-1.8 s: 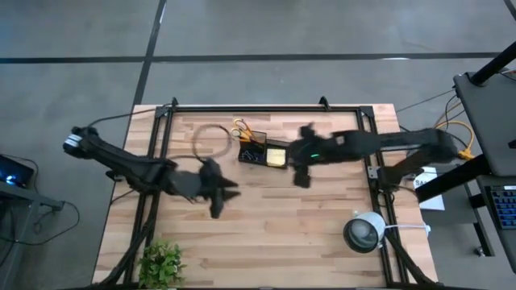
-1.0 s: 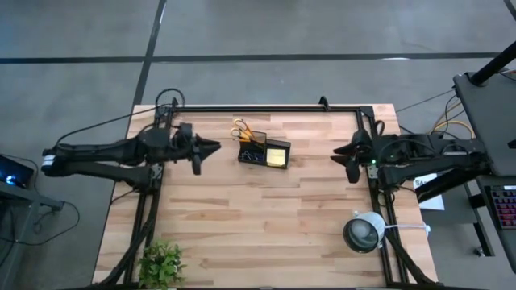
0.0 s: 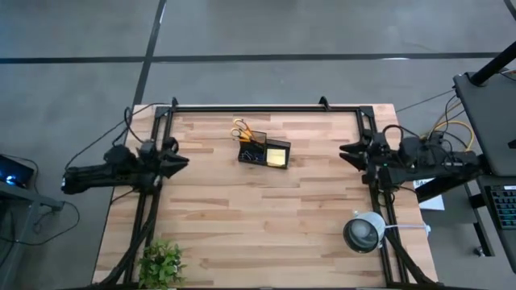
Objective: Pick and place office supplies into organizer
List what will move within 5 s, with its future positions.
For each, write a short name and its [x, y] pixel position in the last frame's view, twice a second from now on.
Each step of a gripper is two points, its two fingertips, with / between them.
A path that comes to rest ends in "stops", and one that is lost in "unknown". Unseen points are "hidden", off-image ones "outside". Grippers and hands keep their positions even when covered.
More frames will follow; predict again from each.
robot's left gripper: [190, 160]/[189, 162] [197, 165]/[197, 167] [205, 171]/[204, 173] stops
robot's right gripper: [338, 154]/[338, 149] [337, 158]/[337, 153] [327, 164]/[327, 160] stops

